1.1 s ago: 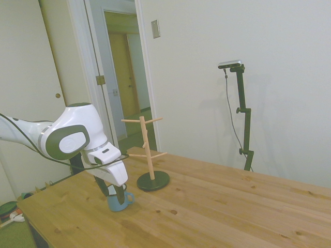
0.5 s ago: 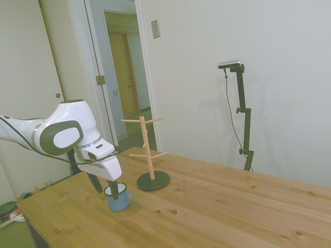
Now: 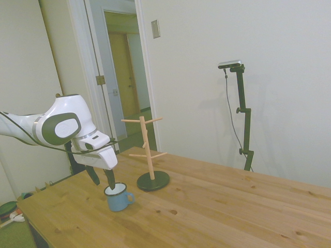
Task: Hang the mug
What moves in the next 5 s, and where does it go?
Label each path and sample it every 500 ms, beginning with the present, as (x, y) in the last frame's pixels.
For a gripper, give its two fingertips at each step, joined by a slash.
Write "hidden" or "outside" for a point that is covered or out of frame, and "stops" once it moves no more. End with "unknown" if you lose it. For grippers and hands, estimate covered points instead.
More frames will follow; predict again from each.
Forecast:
blue mug: (118, 197) (118, 197) (118, 197) (118, 197) (118, 197) (119, 197) (119, 197) (119, 189) (119, 169) (125, 158) (131, 147)
gripper: (112, 186)/(99, 182) (111, 186)/(97, 183) (113, 186)/(100, 184) (115, 191)/(103, 188) (116, 191)/(104, 189) (115, 190)/(108, 189) (113, 193)/(110, 192) (111, 191)/(111, 191) (112, 168)/(112, 168) (116, 153)/(116, 153) (122, 144)/(122, 144)

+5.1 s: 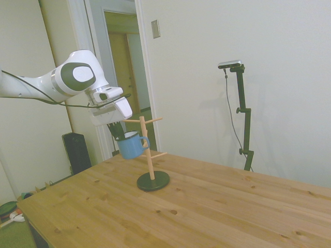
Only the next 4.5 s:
blue mug: (132, 145) (134, 145) (136, 147) (135, 147) (133, 146) (133, 146) (134, 146) (136, 146) (145, 152) (148, 156)
gripper: (123, 144)/(123, 144) (126, 143)/(126, 143) (128, 144)/(128, 144) (126, 147)/(126, 147) (125, 145)/(125, 145) (125, 146)/(125, 146) (126, 144)/(126, 144) (129, 145)/(129, 145) (131, 146)/(130, 147) (133, 149)/(127, 149)

